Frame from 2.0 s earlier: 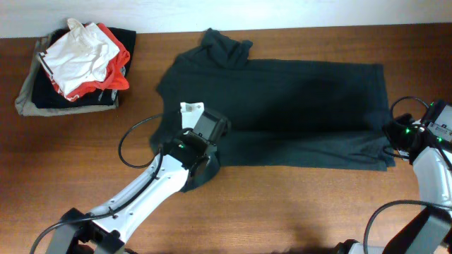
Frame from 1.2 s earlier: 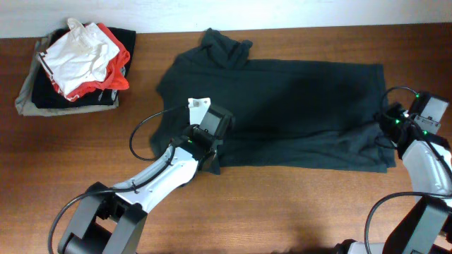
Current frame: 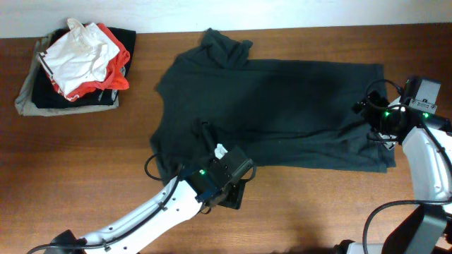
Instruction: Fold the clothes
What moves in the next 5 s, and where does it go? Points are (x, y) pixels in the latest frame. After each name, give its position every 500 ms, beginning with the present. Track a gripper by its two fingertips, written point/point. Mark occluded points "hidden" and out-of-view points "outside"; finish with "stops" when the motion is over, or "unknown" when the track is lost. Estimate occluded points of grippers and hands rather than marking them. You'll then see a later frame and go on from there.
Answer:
robot's left gripper: (210, 186)/(236, 192) (207, 165)/(231, 175) (211, 180)/(238, 196) (206, 183)/(238, 189) (201, 181)/(233, 186) (188, 173)/(219, 174) (171, 144)/(203, 144) (203, 154)/(230, 169) (198, 162)/(220, 176) (199, 160)/(220, 174) (198, 160)/(215, 172)

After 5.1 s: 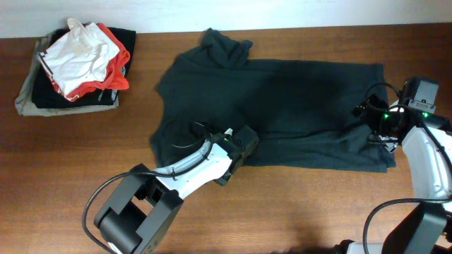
robot's left gripper: (198, 160)/(214, 171) (196, 162)/(207, 169) (198, 160)/(206, 165) (209, 167)/(225, 178) (205, 164)/(221, 174) (203, 165)/(216, 173) (205, 166)/(206, 167) (206, 163)/(206, 163) (202, 159)/(204, 160) stops

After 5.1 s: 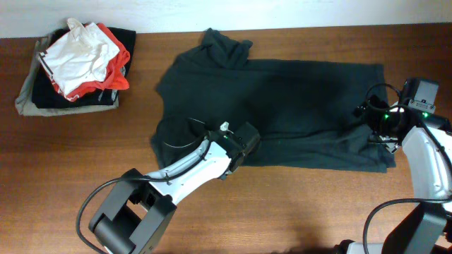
robot's left gripper: (202, 159)/(202, 159) (190, 146)/(190, 146) (183, 118)/(183, 118) (147, 116)/(177, 117) (180, 130)/(189, 131) (190, 148)/(190, 148) (180, 148)/(180, 148) (151, 157)/(151, 157) (133, 123)/(135, 122) (179, 136)/(179, 136) (175, 126)/(176, 126)
robot's right gripper: (357, 110)/(380, 135) (357, 110)/(380, 134) (358, 110)/(380, 134) (357, 110)/(380, 134) (351, 129)/(360, 137) (345, 150)/(345, 150) (346, 155)/(346, 155) (354, 163)/(354, 163) (358, 131)/(361, 134) (322, 145)/(323, 146) (325, 140)/(328, 142)

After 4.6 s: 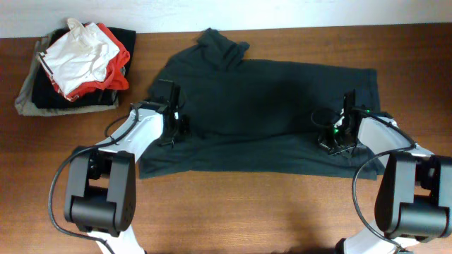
dark green t-shirt: (257, 116) (257, 116) (257, 113) (256, 114) (255, 115) (252, 128) (251, 135) stops
robot's left gripper: (180, 136)/(180, 135) (172, 125)/(173, 125) (142, 127)/(146, 126) (146, 142)/(157, 139) (159, 161)/(159, 161) (156, 187)/(156, 187) (136, 166)/(159, 154) (139, 117)/(166, 104) (166, 40)/(196, 39) (180, 49)/(207, 52) (191, 57)/(211, 62)
robot's right gripper: (321, 146)/(322, 146) (328, 140)/(329, 141) (341, 146)/(343, 147) (326, 145)/(338, 151) (327, 159)/(327, 159) (333, 173)/(333, 173) (345, 151)/(371, 173) (339, 111)/(368, 132) (322, 123)/(350, 140) (320, 128)/(350, 143) (320, 128)/(350, 144)

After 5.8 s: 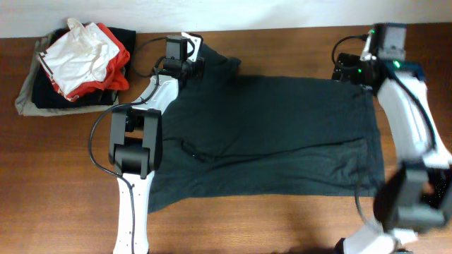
dark green t-shirt: (252, 135) (252, 135) (252, 135) (252, 135) (252, 135) (252, 135) (252, 135) (252, 139) (253, 146) (254, 154) (252, 163)
robot's left gripper: (198, 61)/(198, 61) (198, 61)/(198, 61) (198, 62)/(198, 62) (198, 62)/(199, 62) (198, 60)/(199, 61) (198, 61)/(199, 61) (198, 61)/(198, 61) (192, 61)/(192, 61) (176, 90)/(176, 90) (166, 109)/(166, 109) (164, 144)/(164, 144)
robot's right gripper: (339, 69)/(374, 76) (357, 85)/(389, 89) (349, 84)/(377, 88) (356, 85)/(366, 87) (355, 81)/(382, 84) (361, 81)/(367, 81) (364, 82)/(364, 82) (370, 94)/(370, 94) (376, 108)/(376, 108) (386, 117)/(386, 118) (381, 131)/(381, 131)

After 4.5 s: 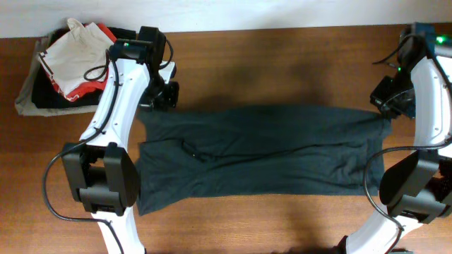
dark green t-shirt: (254, 154) (252, 163) (251, 164) (249, 166) (249, 166) (249, 167) (249, 167) (244, 166) stops
robot's left gripper: (166, 109)/(166, 109) (164, 144)/(164, 144) (163, 156)/(163, 156) (162, 169)/(162, 169) (145, 173)/(178, 175) (165, 144)/(170, 144) (177, 172)/(177, 172) (156, 178)/(156, 178) (147, 172)/(147, 172) (109, 152)/(115, 148) (105, 161)/(133, 141)
robot's right gripper: (386, 117)/(386, 118) (381, 131)/(381, 131) (383, 137)/(383, 137) (374, 146)/(382, 149) (360, 141)/(395, 154) (351, 141)/(355, 142) (327, 156)/(327, 156) (332, 162)/(332, 162) (351, 156)/(351, 156) (370, 144)/(374, 146) (362, 144)/(382, 165)

